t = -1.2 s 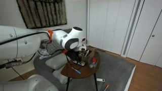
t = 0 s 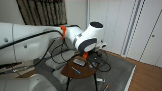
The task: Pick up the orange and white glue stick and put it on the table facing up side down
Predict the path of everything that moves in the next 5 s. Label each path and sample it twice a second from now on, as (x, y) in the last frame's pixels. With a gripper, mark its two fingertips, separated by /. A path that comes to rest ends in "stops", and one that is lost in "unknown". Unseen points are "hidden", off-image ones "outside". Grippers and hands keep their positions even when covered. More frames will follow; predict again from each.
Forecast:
orange and white glue stick: hidden hidden (94, 63) (94, 63) (94, 63) (94, 63) (94, 63) (94, 62) (94, 61) (88, 56) (82, 52)
gripper: (96, 61)/(87, 58) (101, 58)/(92, 54) (101, 58)/(92, 56) (101, 57)/(93, 57) (99, 57)/(91, 57) (96, 59)/(90, 59) (97, 60)/(91, 60) (95, 61)/(92, 61) (95, 59)/(93, 59) (93, 50)/(91, 51) (81, 45)/(79, 45)

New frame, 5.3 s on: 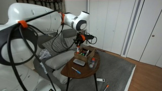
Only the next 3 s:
orange and white glue stick: (78, 50) (75, 53) (72, 56) (71, 59) (70, 60) stops
gripper: (79, 46)/(77, 47) (75, 49)/(73, 49) (73, 53)/(71, 54) (72, 55)/(70, 56) (71, 57)/(69, 57) (73, 56)/(68, 57) (77, 52)/(70, 53)

